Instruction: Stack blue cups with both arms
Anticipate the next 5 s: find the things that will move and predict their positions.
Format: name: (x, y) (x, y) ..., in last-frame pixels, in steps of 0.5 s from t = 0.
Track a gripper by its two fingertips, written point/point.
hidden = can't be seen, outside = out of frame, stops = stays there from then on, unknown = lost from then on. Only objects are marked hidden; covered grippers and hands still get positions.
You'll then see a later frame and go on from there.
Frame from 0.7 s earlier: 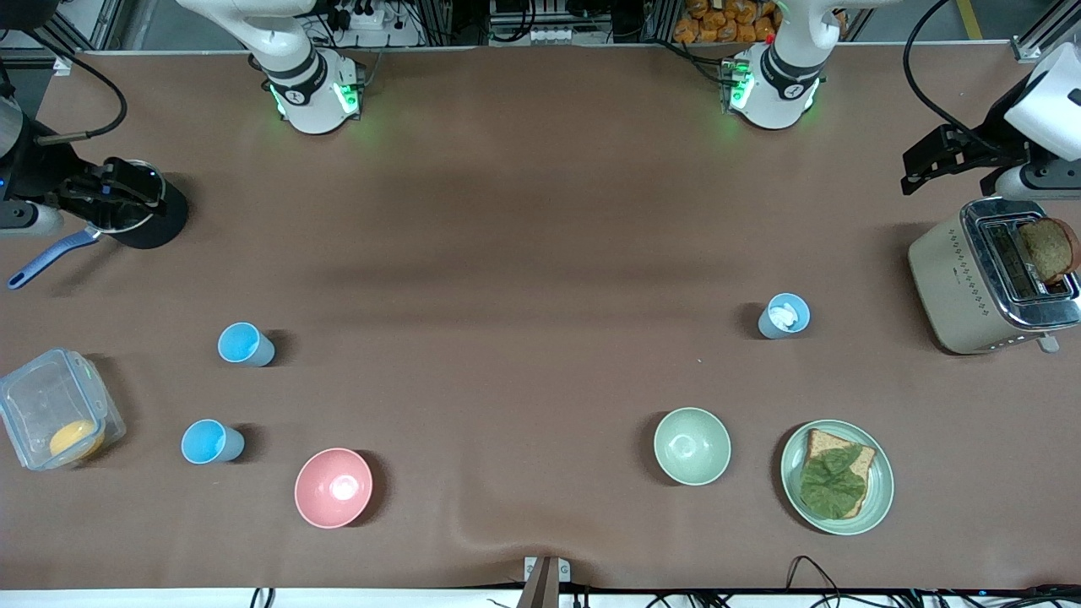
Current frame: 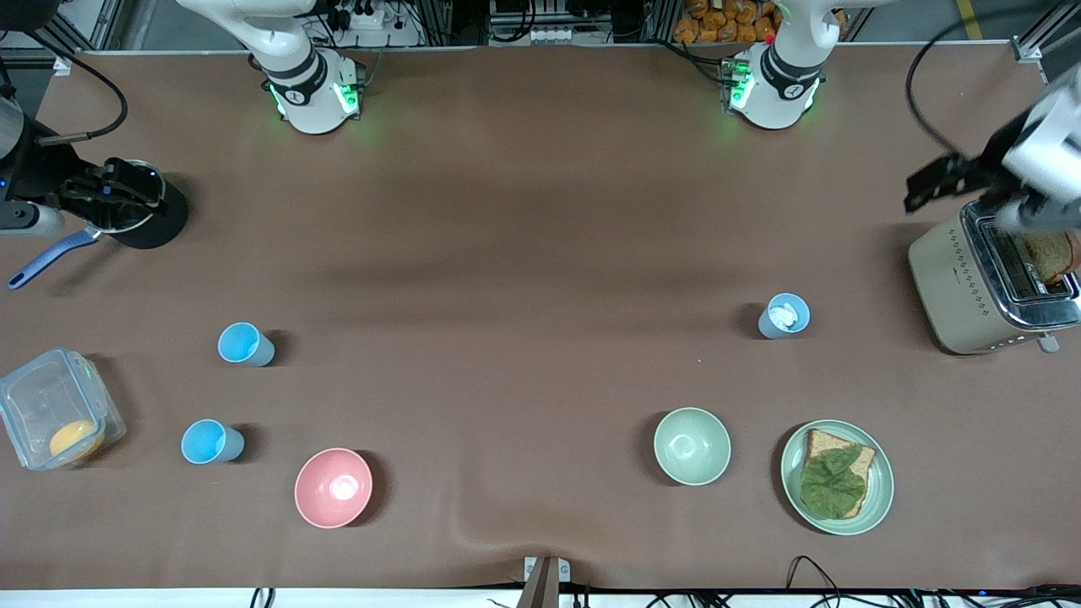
blue cup with white contents: (784, 316) (784, 316) (784, 316) (784, 316) (776, 319) (746, 323) (610, 295) (532, 275) (515, 270) stops
empty blue cup: (245, 345) (245, 345) (245, 345) (245, 345) (245, 345) (245, 345) (249, 345) (252, 346) (251, 345) (248, 343) (279, 330)
robot's left gripper: (909, 208)/(978, 206) (855, 281)/(911, 278) (816, 306)/(864, 304) (787, 324)/(828, 324) (795, 327)/(803, 327) (766, 330)/(768, 330) (623, 296)/(624, 296) (534, 276)/(535, 276) (526, 275)/(536, 274) (560, 256)/(608, 248) (733, 279)/(793, 263)
robot's right gripper: (99, 215)/(165, 212) (102, 216)/(167, 213) (118, 240)/(176, 240) (129, 307)/(180, 307) (187, 359)/(234, 356) (223, 353)/(266, 355) (234, 350)/(278, 354) (236, 337)/(278, 343) (252, 338)/(271, 341) (260, 342)/(261, 342) (270, 333)/(271, 333)

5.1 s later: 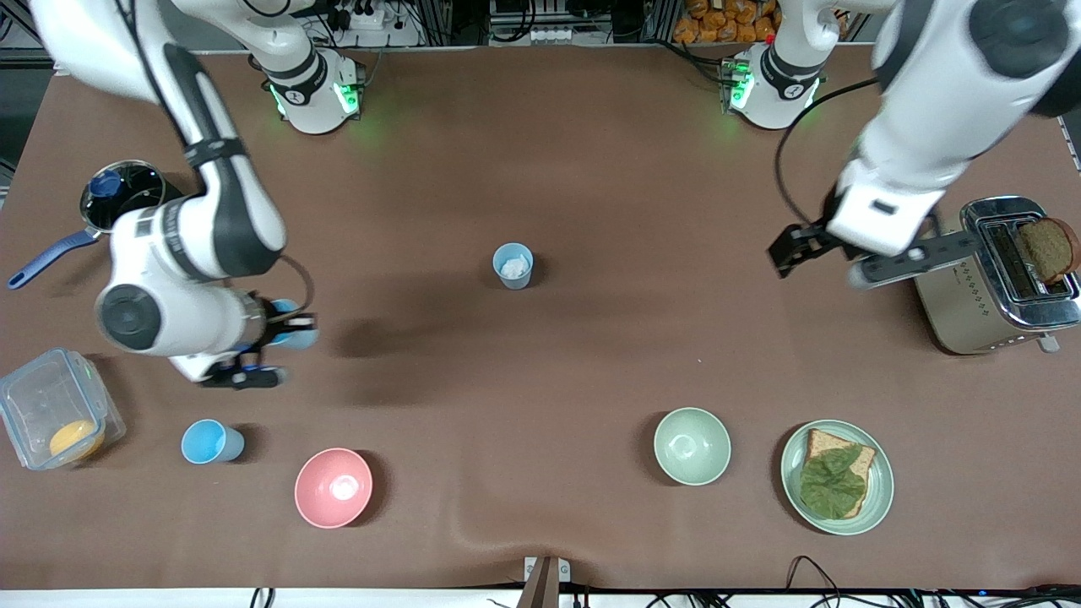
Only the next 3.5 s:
empty blue cup: (292, 324) (426, 279) hidden hidden hidden (510, 258) stops
robot's left gripper: (776, 274)/(836, 257) (826, 258)/(888, 243) (870, 249)/(935, 236) (897, 241)/(964, 233) (906, 209)/(975, 201) (891, 205)/(959, 198) (882, 207)/(950, 201) (880, 209)/(950, 202)
robot's right gripper: (297, 324)/(298, 324) (455, 256)/(456, 256) (504, 243)/(505, 243) (527, 242)/(529, 242) (506, 250)/(535, 254) (379, 292)/(429, 297) (209, 304)/(265, 303) (97, 216)/(166, 213)

